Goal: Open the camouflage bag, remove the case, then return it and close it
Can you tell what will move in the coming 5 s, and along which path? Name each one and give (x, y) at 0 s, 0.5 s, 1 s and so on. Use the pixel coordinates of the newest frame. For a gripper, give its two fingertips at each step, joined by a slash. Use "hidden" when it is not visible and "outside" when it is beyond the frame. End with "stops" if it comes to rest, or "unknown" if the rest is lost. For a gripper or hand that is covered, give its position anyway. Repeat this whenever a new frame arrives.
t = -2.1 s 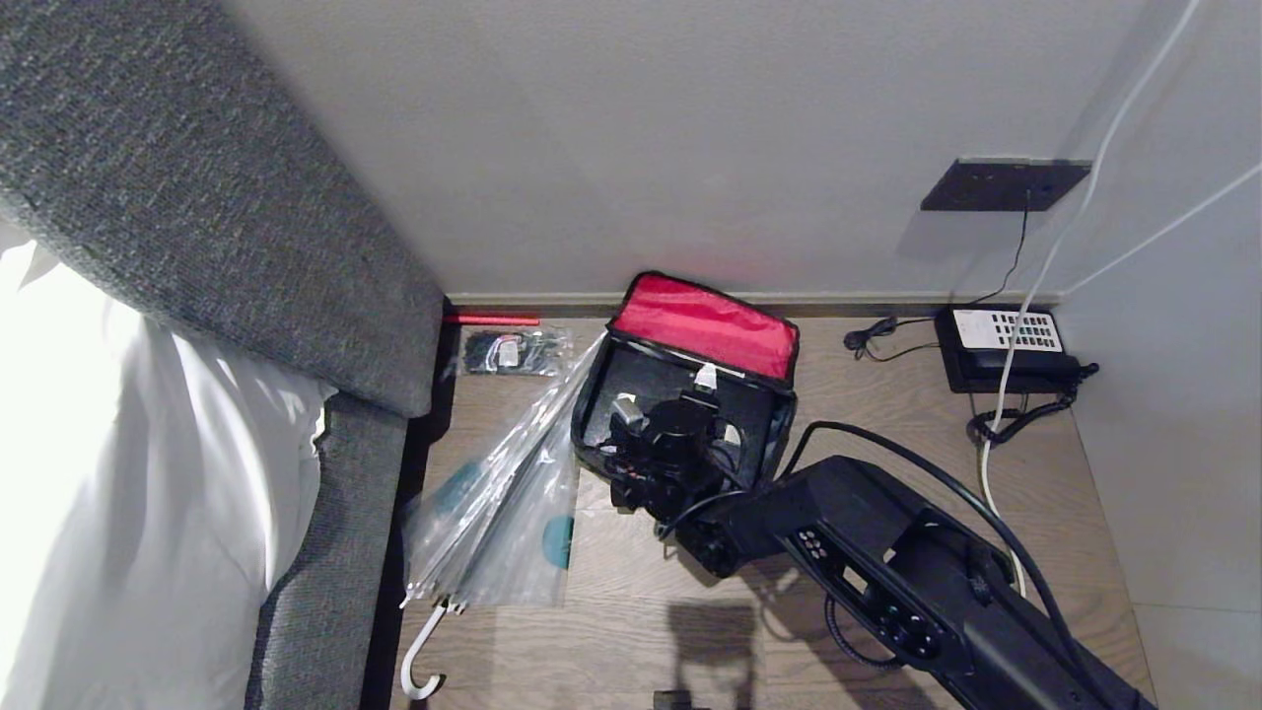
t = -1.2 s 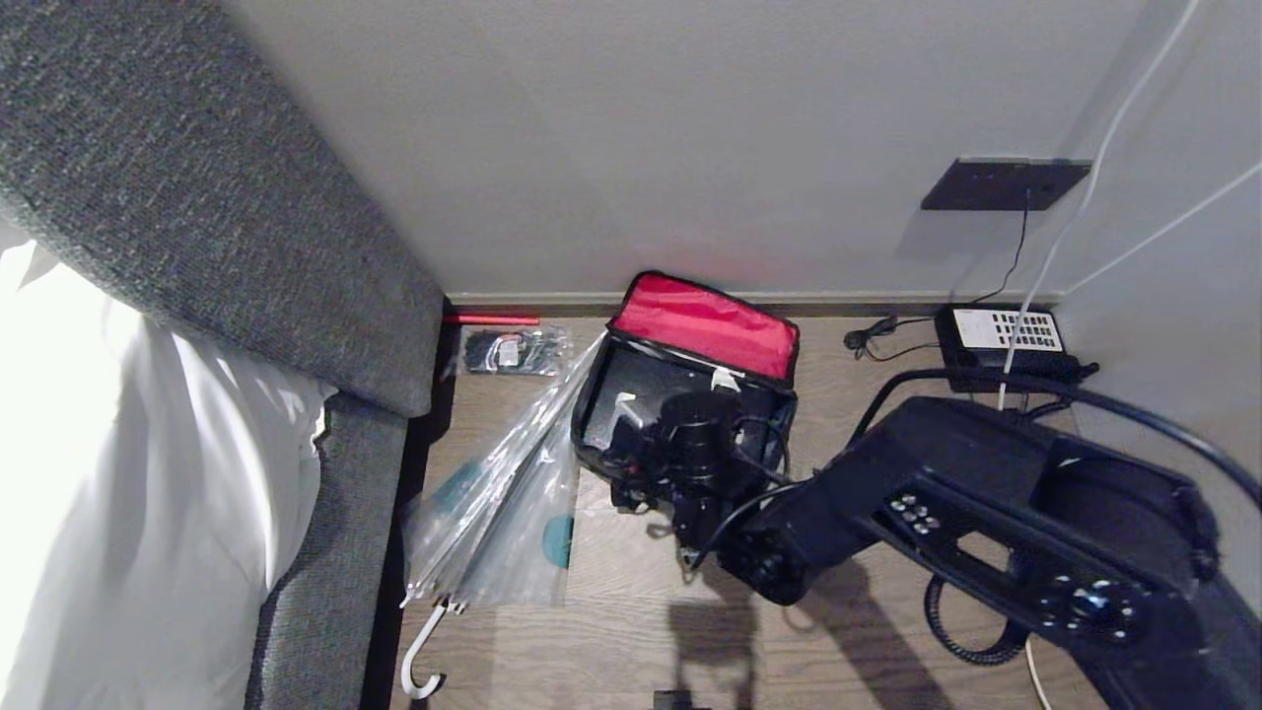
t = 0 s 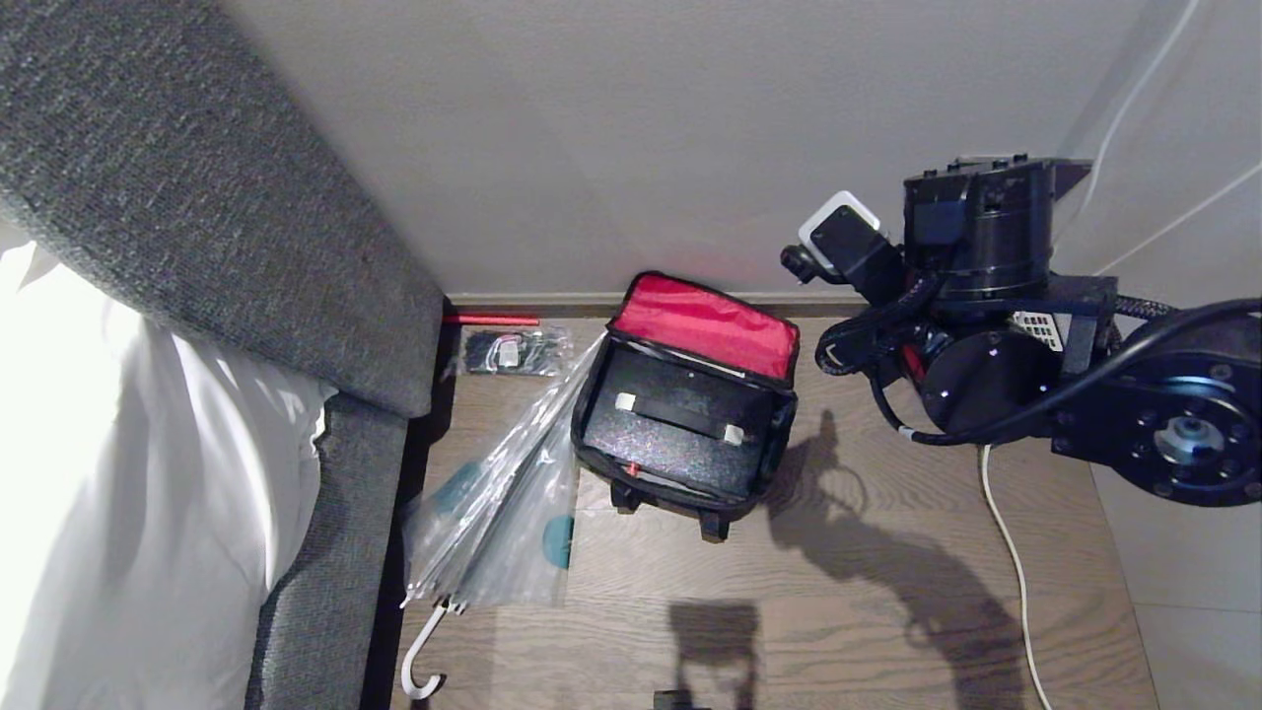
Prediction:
right gripper: (917, 296)/(877, 361) (910, 298)/(870, 365) (880, 316)/(841, 378) (848, 337)/(808, 393) (785, 388)/(742, 433) (723, 406)/(686, 443) (709, 380)/(679, 420) (710, 350)/(685, 400) (712, 368)/(692, 419) (706, 386)/(692, 435) (702, 375)/(690, 426)

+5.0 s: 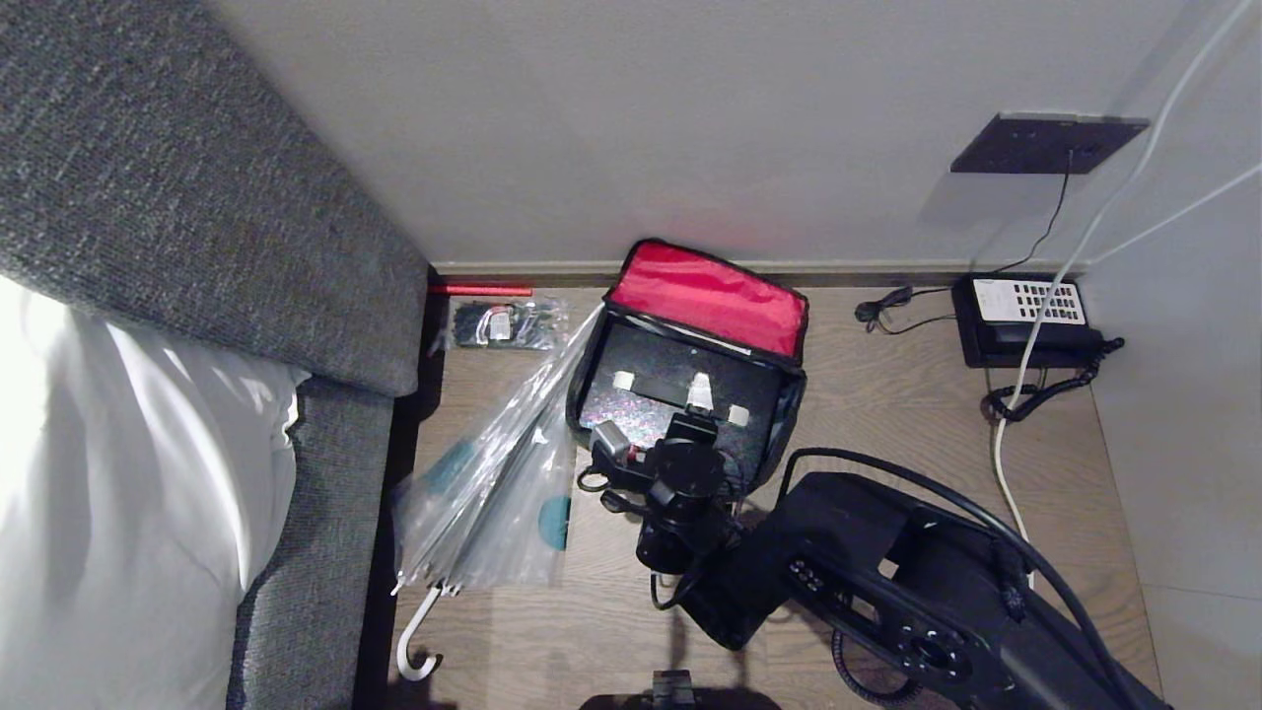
black hard case with handle: (680, 404) (680, 404) (680, 404) (687, 400) (694, 396) (701, 392) (704, 391) (713, 379) (723, 351) (727, 323) (729, 319)
camouflage bag with red lining: (686, 381) (686, 381) (686, 381) (691, 377) (696, 372) (701, 368) (704, 367) (711, 363) (716, 356) (716, 344) (716, 341)
right gripper: (702, 375)/(690, 426) (708, 355)/(695, 411) (715, 336)/(699, 396) (721, 335)/(704, 393) (727, 337)/(710, 392) (731, 345)/(715, 387) (728, 361)/(720, 376) (735, 342)/(727, 356) (744, 295)/(736, 309) (750, 254)/(742, 268) (751, 250)/(743, 264)

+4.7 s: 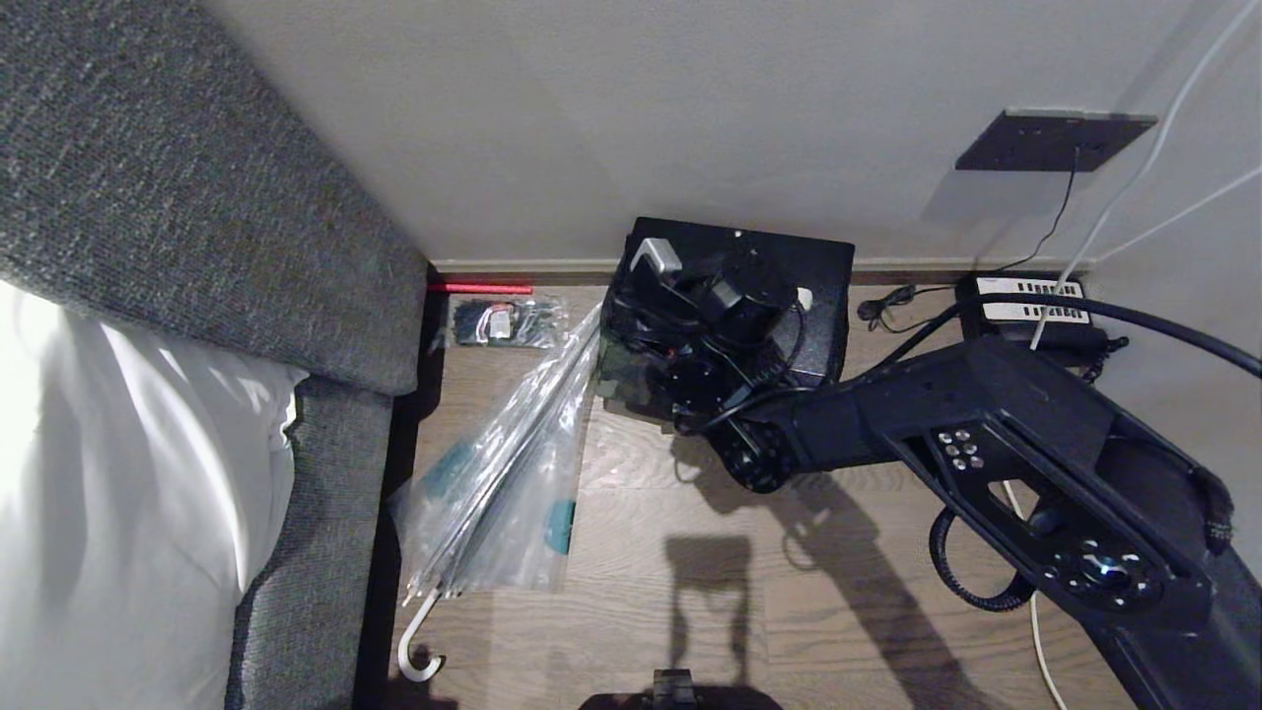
left gripper: outside outside outside outside outside outside outside (219, 505)/(223, 515) (353, 471)/(357, 479) (418, 457)/(420, 464) (460, 435)/(462, 443)

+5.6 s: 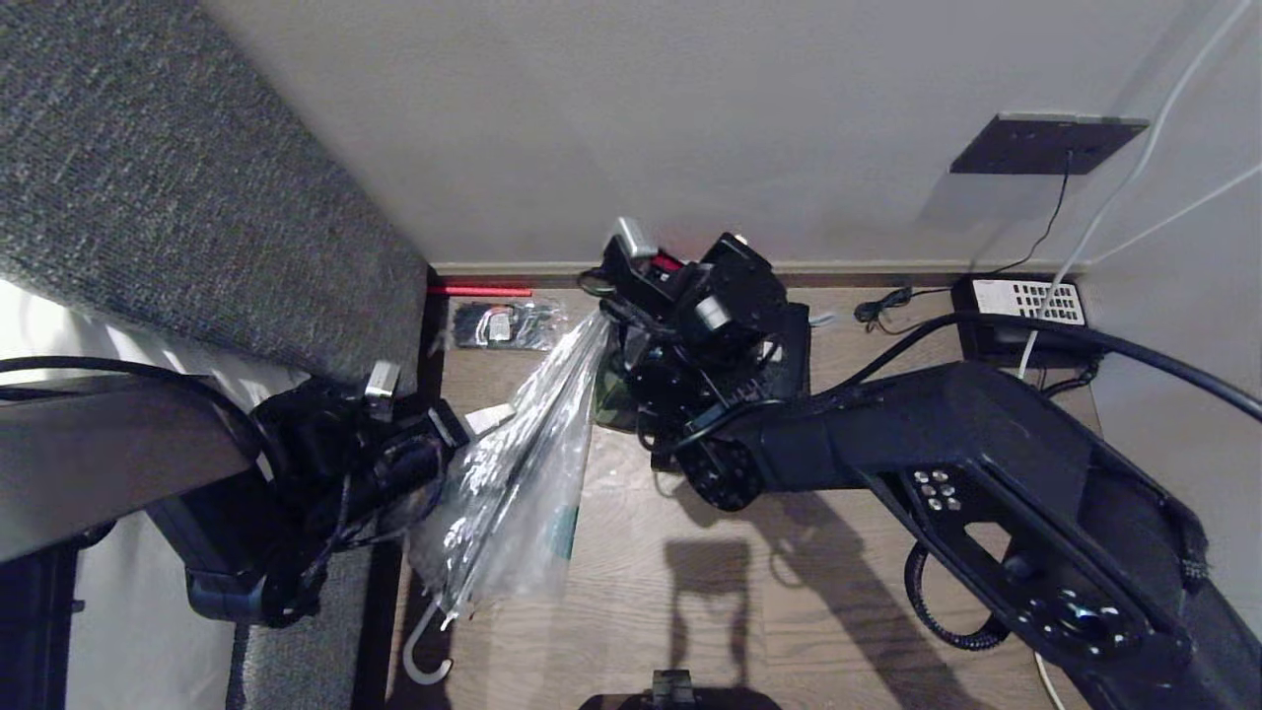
left gripper: (509, 408)/(511, 416) (505, 428)/(507, 436) (476, 455)/(480, 462) (339, 469)/(345, 479) outside outside outside outside outside outside outside
right gripper: (743, 237)/(738, 247) (747, 251)/(741, 260) (755, 263)/(749, 271) (762, 251)/(756, 259) (763, 243)/(757, 250) (756, 251)/(750, 259) (742, 274)/(736, 281) (730, 329)/(724, 335) (709, 332)/(705, 339) (730, 315)/(726, 321) (726, 300)/(722, 306)

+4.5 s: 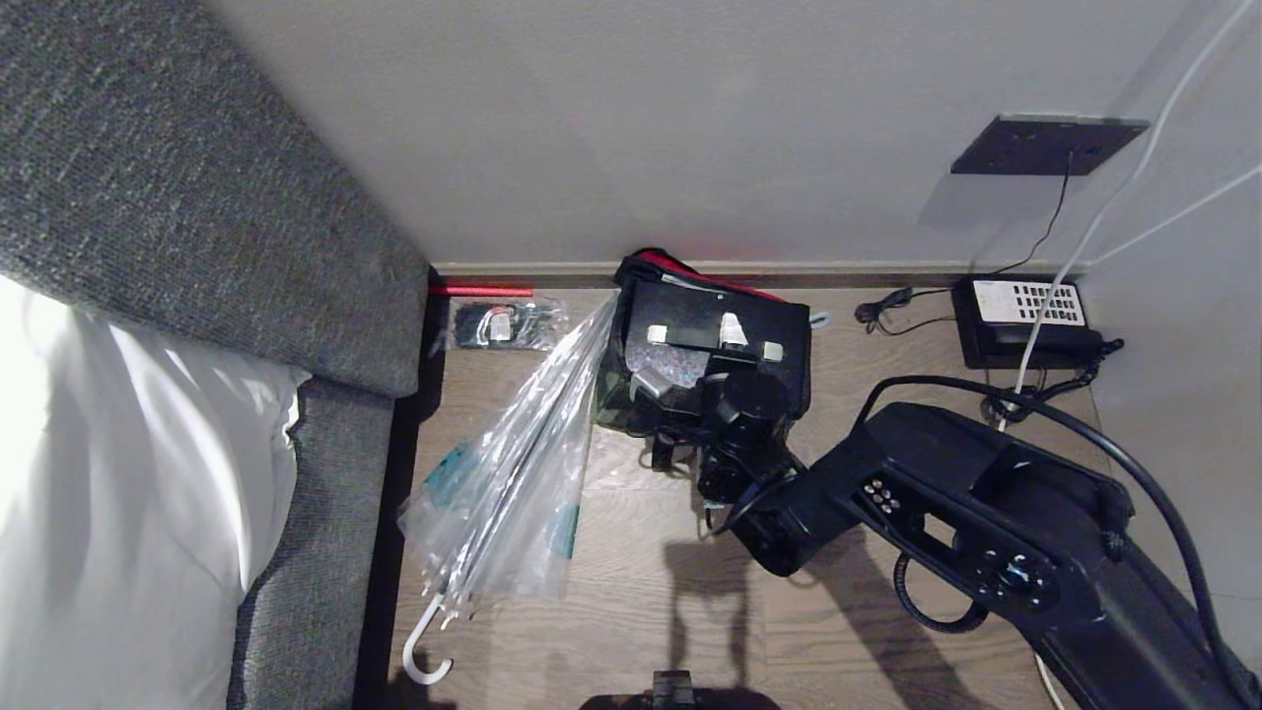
right gripper: (732, 314)/(728, 319) (726, 299)/(722, 305) (732, 299)/(727, 305) (738, 300)/(732, 306) (743, 296)/(738, 302) (745, 300)/(741, 305) (799, 228)/(792, 234) (884, 168)/(874, 173) (927, 155)/(917, 159) (939, 154)/(929, 159) (907, 182)/(898, 188)

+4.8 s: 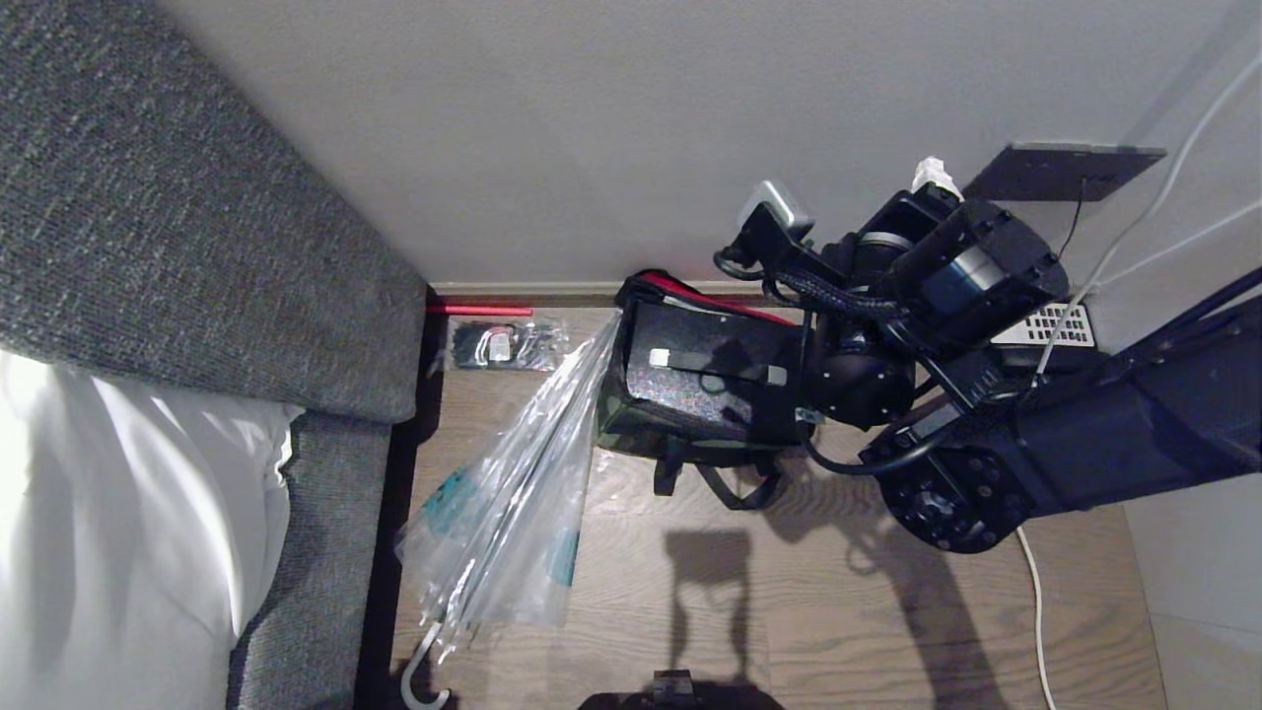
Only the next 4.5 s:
right gripper: (935, 158)/(925, 164) (866, 219)/(858, 225) (797, 280)/(791, 286) (748, 318)/(744, 323) (739, 319)/(734, 325) (741, 314)/(735, 320) (742, 310)/(737, 316) (744, 305)/(740, 311) (752, 301)/(746, 307) (744, 326)/(738, 332)

